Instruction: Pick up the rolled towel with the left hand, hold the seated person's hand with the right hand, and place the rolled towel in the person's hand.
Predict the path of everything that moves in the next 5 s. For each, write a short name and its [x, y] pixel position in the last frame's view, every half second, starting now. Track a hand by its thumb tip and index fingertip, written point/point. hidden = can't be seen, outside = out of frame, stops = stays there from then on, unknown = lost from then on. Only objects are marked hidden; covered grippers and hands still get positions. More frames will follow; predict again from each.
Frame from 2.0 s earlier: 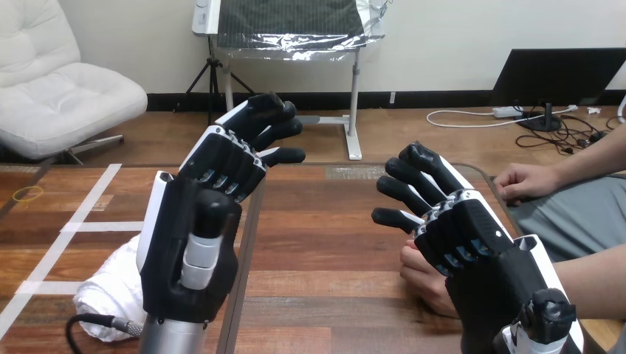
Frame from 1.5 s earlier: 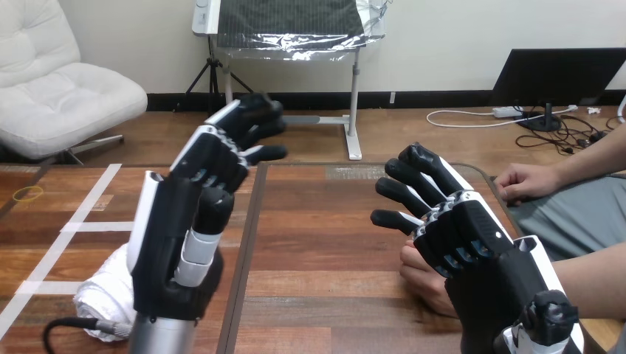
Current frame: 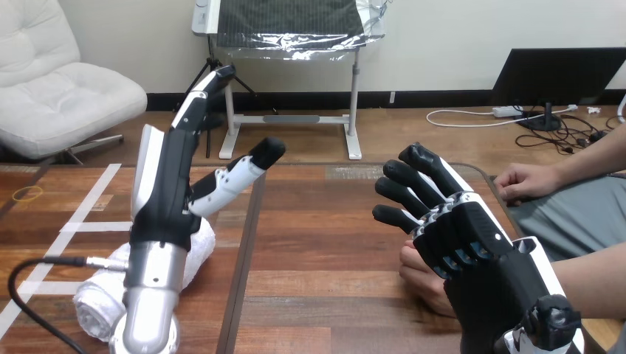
left robot hand: [281, 145]/[233, 70] [278, 153]/[213, 83] [270, 174]/[200, 108] [272, 183]/[202, 121] [266, 181]/[196, 121] [255, 185]/[186, 125] [245, 191]/[174, 130] [236, 196]/[163, 135] [229, 200]/[153, 143] [224, 207]/[149, 150] [223, 214]/[151, 159]
right robot hand: [557, 311]/[405, 150] [557, 312]/[403, 152] [558, 313]/[403, 153] [556, 314]/[402, 155] [557, 314]/[400, 156] [558, 315]/[400, 156] [558, 316]/[400, 157] [558, 317]/[399, 157] [555, 318]/[398, 160] [554, 318]/[396, 163] [554, 319]/[394, 166]

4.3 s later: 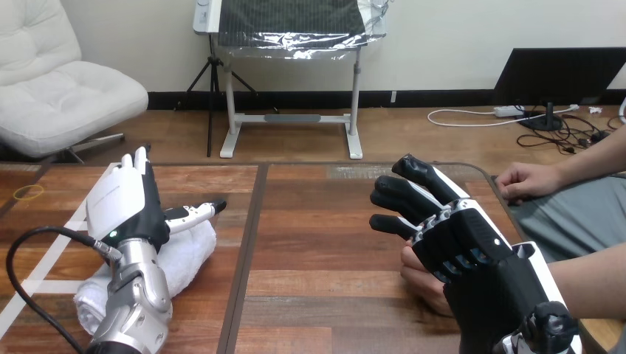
left robot hand: [225, 203]/[149, 146] [223, 213]/[151, 157] [222, 215]/[151, 160] [225, 218]/[156, 166] [229, 221]/[163, 175] [236, 218]/[173, 182] [244, 205]/[182, 175] [251, 193]/[192, 168] [254, 202]/[194, 178] [252, 199]/[188, 168] [250, 191]/[178, 147]

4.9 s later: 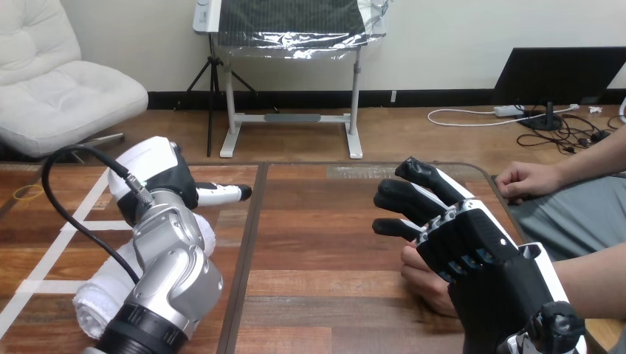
left robot hand: [250, 192]/[180, 150] [246, 187]/[171, 137] [242, 183]/[162, 126] [238, 181]/[156, 121] [236, 187]/[152, 125] [232, 200]/[149, 139] [228, 209]/[146, 149] [228, 211]/[146, 153] [228, 217]/[147, 161] [227, 226]/[151, 176] [226, 234]/[154, 190]

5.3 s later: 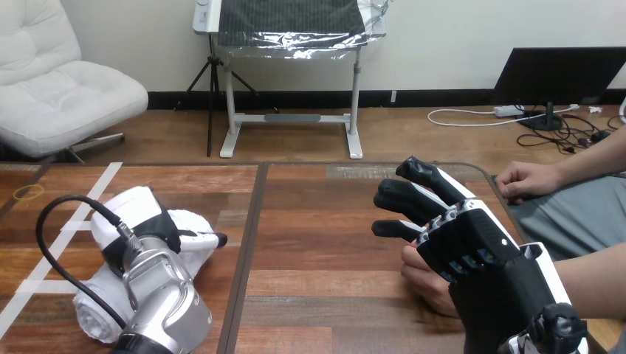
rolled white towel: [144, 276] [144, 276] [140, 274] [142, 274] [150, 276] [159, 274] [169, 268] [182, 260] [192, 242] [191, 198] [179, 161]
left robot hand: [226, 240]/[156, 199] [224, 249]/[158, 211] [211, 267]/[161, 214] [210, 271]/[163, 212] [218, 268]/[168, 207] [226, 263]/[178, 204] [238, 250]/[187, 196] [250, 233]/[195, 185] [259, 207]/[201, 162] [252, 158]/[201, 108] [241, 117]/[178, 60]
right robot hand: [561, 318]/[400, 165] [562, 319]/[400, 164] [566, 321]/[402, 163] [568, 323]/[403, 162] [572, 321]/[407, 161] [573, 319]/[413, 159] [556, 310]/[416, 159] [512, 290]/[422, 167] [489, 282]/[435, 165] [460, 272]/[441, 151] [444, 262]/[452, 133]

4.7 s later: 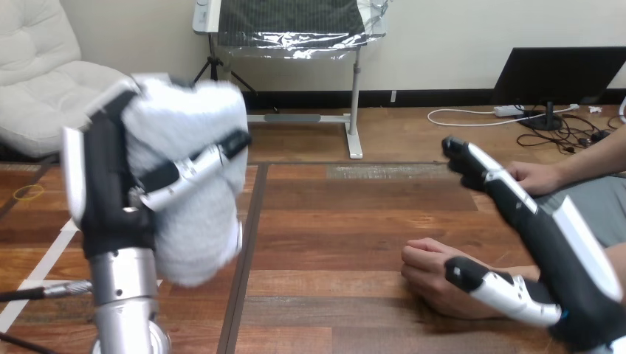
rolled white towel: [187, 180] [173, 149] [171, 149] [170, 152] [170, 156] stops
left robot hand: [248, 136]/[193, 83] [236, 104]/[168, 45] [230, 102]/[161, 45] [228, 105]/[161, 49] [227, 108]/[160, 53] [225, 110]/[159, 57] [227, 110]/[160, 57] [228, 111]/[162, 58] [228, 111]/[162, 58] [227, 111]/[162, 58] [223, 110]/[159, 58]
right robot hand: [448, 266]/[444, 144] [441, 260]/[458, 126] [444, 270]/[459, 138] [462, 285]/[465, 160] [479, 300]/[471, 183] [495, 313]/[478, 202] [503, 319]/[478, 213] [505, 332]/[474, 230] [511, 341]/[473, 244] [514, 347]/[474, 253] [512, 347]/[474, 254]

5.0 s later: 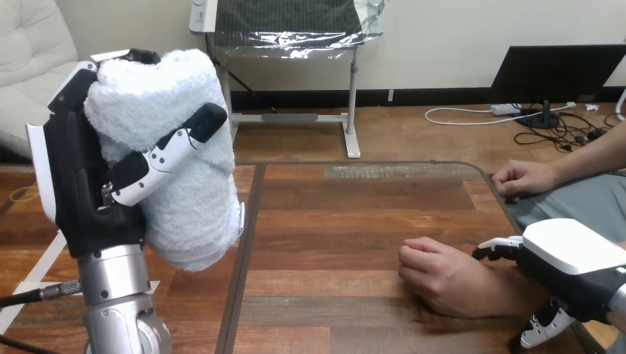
rolled white towel: [170, 158] [169, 158] [168, 158] [168, 158] [167, 158] [165, 158] [163, 159] [160, 159] stops
left robot hand: [223, 110]/[159, 58] [222, 110]/[158, 58] [221, 110]/[157, 58] [221, 110]/[156, 58] [220, 110]/[156, 58] [218, 110]/[154, 58] [215, 109]/[150, 59] [212, 109]/[147, 60] stops
right robot hand: [512, 347]/[474, 254] [515, 344]/[477, 252] [517, 343]/[481, 254] [519, 341]/[485, 254] [519, 338]/[487, 254] [521, 335]/[492, 257] [522, 332]/[498, 263] [523, 331]/[503, 267] [523, 331]/[506, 269] [523, 331]/[510, 271] [523, 332]/[511, 273]

